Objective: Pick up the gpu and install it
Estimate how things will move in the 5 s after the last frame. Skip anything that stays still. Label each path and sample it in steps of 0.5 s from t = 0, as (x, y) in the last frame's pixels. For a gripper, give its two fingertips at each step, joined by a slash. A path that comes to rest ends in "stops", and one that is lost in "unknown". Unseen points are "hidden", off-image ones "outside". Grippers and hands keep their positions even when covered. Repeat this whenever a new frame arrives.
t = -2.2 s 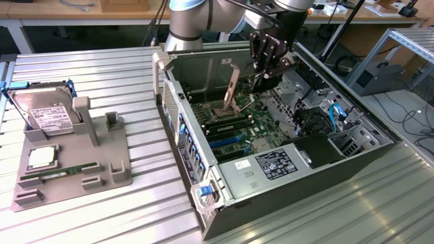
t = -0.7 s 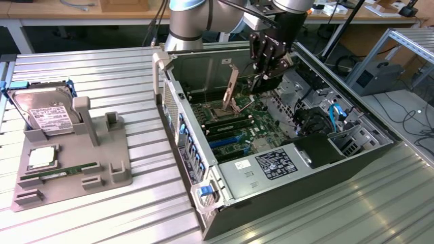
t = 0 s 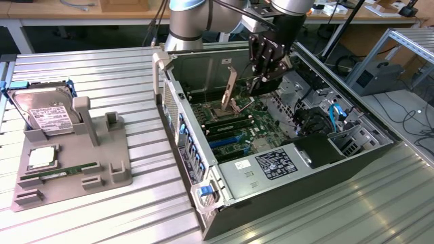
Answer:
graphics card with metal bracket: (254, 87) (255, 88) (255, 89) (255, 90) (256, 91) (255, 91) (255, 92) (255, 94) stops
gripper: (254, 81)/(258, 85) (255, 83)/(259, 87) (255, 83)/(259, 88) (255, 83)/(259, 88) (255, 84)/(260, 89) (255, 85)/(259, 90) (255, 86)/(259, 91) stops

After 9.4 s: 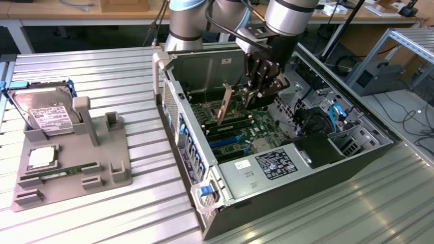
graphics card with metal bracket: (250, 102) (249, 102) (249, 103) (248, 103) (247, 104) (247, 105) (246, 106) stops
gripper: (250, 95)/(254, 100) (249, 96)/(253, 101) (249, 97)/(253, 101) (248, 98)/(252, 103) (248, 99)/(252, 104) (247, 100)/(251, 104) (246, 100)/(250, 105) stops

